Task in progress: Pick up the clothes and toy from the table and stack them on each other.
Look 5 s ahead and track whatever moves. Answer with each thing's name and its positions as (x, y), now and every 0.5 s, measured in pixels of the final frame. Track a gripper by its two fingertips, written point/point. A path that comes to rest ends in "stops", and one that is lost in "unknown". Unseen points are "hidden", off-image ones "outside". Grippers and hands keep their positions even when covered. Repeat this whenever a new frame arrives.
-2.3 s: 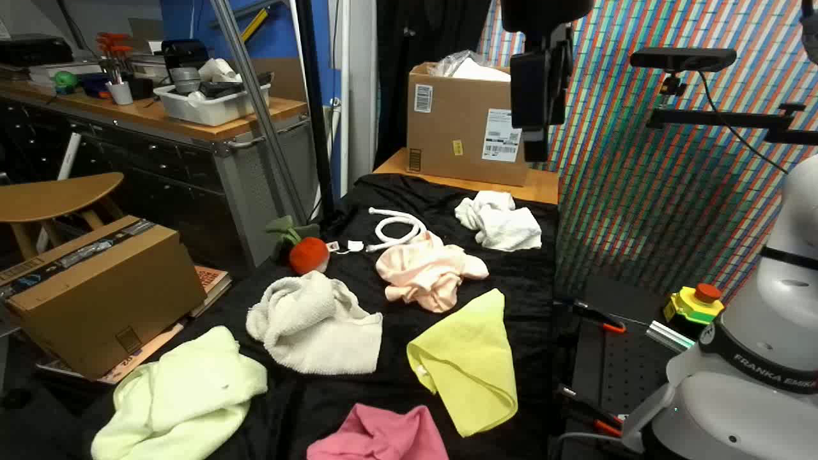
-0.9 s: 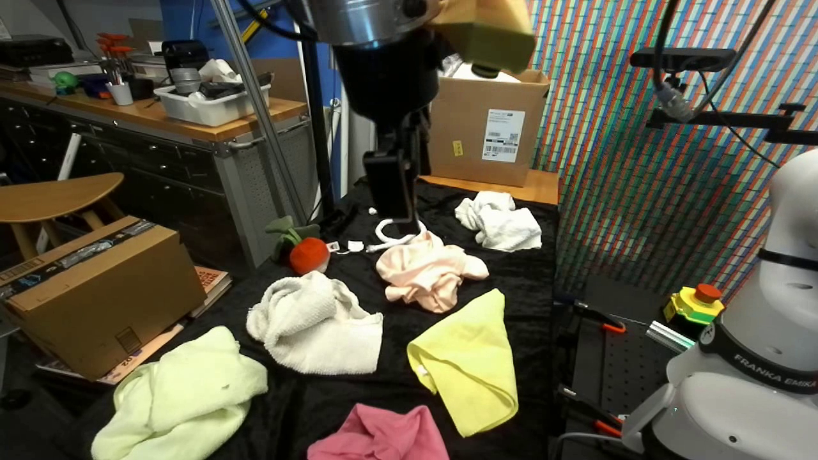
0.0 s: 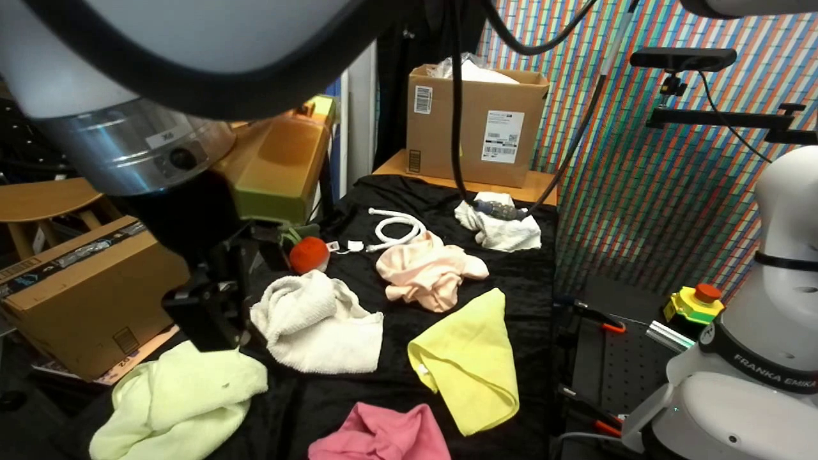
pale green cloth: (178, 400) (178, 400) (178, 400) (178, 400) (178, 400) (178, 400) (177, 401) (177, 401) (169, 396) (180, 315) (233, 214)
gripper: (280, 267)/(258, 337) (244, 318)/(216, 399) (223, 350)/(189, 427) (226, 358)/(192, 428) (231, 352)/(196, 416) (239, 342)/(205, 401) (235, 351)/(213, 387) (226, 365)/(223, 370) (206, 355)/(203, 360) (172, 263)/(167, 267) (236, 150)/(231, 153)

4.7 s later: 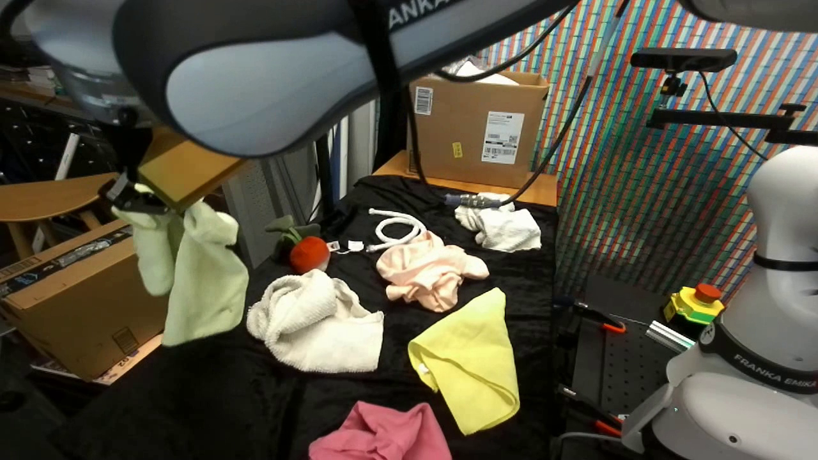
pale green cloth: (189, 266) (271, 174) (357, 153) (395, 159) (403, 183) (407, 217) (408, 224) stops
gripper: (191, 206)/(186, 210) (284, 116)/(279, 118) (371, 108)/(367, 109) (413, 120)/(410, 121) (420, 130)/(411, 132) (421, 131)/(389, 141) (391, 159)/(352, 179) (350, 183)/(315, 208) (330, 206)/(295, 229) (327, 227)/(293, 250) (328, 242)/(294, 264)

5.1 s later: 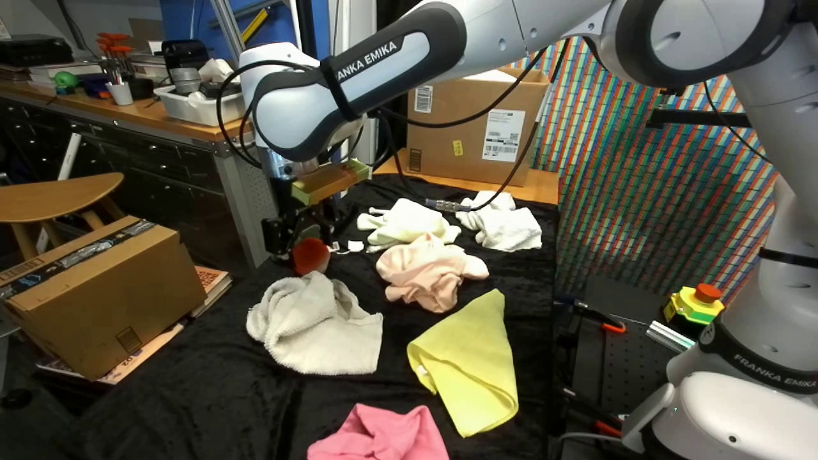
red plush radish toy: (302, 248) (302, 248) (300, 249) (305, 243) (314, 231) (324, 219) (369, 208) (407, 202) (414, 212) (410, 226) (409, 233)
gripper: (328, 244)/(295, 266) (328, 250)/(295, 272) (327, 257)/(306, 271) (321, 255)/(318, 257) (331, 243)/(329, 245) (354, 218)/(353, 219) (396, 198)/(395, 199) (434, 200)/(433, 200) (443, 201)/(442, 202) (444, 216)/(443, 217) (456, 211)/(438, 225)

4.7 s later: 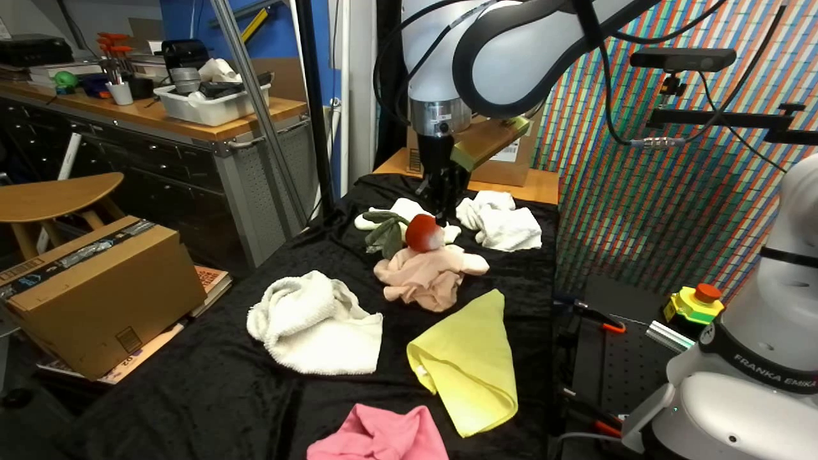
white cloth: (498, 222) (498, 222) (498, 222) (498, 222) (498, 222) (498, 222) (499, 222) (500, 222) (499, 222) (490, 215) (470, 198)
gripper: (450, 216)/(442, 223) (465, 200)/(438, 218) (503, 185)/(468, 200) (523, 201)/(489, 212) (521, 219)/(491, 229) (517, 226)/(488, 237) (509, 219)/(481, 229) (507, 223)/(485, 231) (498, 229)/(493, 231) (487, 216)/(483, 218) (474, 182)/(470, 185)

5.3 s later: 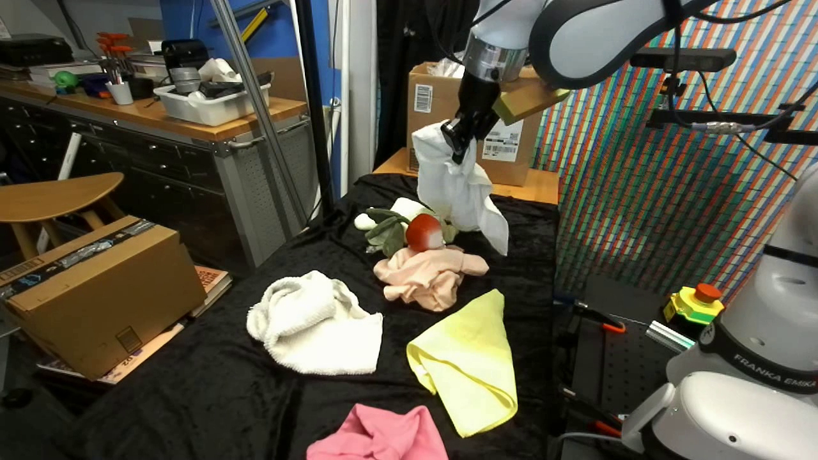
white cloth: (456, 187) (439, 170) (431, 192) (428, 231) (427, 239) stops
cream knitted towel: (316, 325) (316, 325) (316, 325) (316, 325) (316, 325) (316, 325) (316, 325) (317, 324) (322, 321) (327, 316) (328, 313)
gripper: (461, 157)/(457, 160) (440, 133)/(435, 136) (435, 145)/(426, 151) (439, 138)/(412, 158) (402, 174)/(372, 205) (353, 241)/(328, 286) (311, 275)/(283, 325) (302, 290)/(274, 337) (312, 286)/(287, 329) (320, 283)/(297, 323) (315, 293)/(303, 309)

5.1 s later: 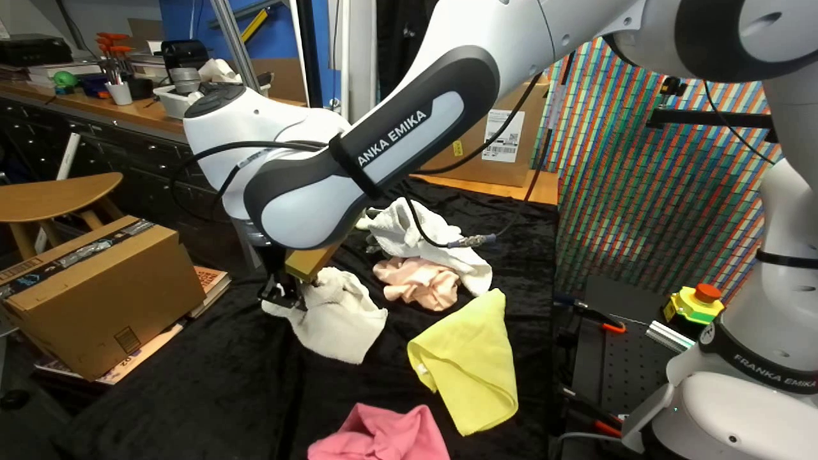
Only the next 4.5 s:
cream knitted towel: (329, 313) (346, 256) (364, 198) (391, 210) (413, 231) (418, 241) (418, 238) stops
gripper: (314, 292)/(303, 305) (317, 241)/(307, 250) (362, 164)/(352, 170) (408, 164)/(398, 170) (422, 215)/(413, 222) (432, 224)/(423, 230) (434, 221)/(421, 229) (450, 187)/(416, 205) (465, 170)/(426, 188) (493, 206)/(455, 226)

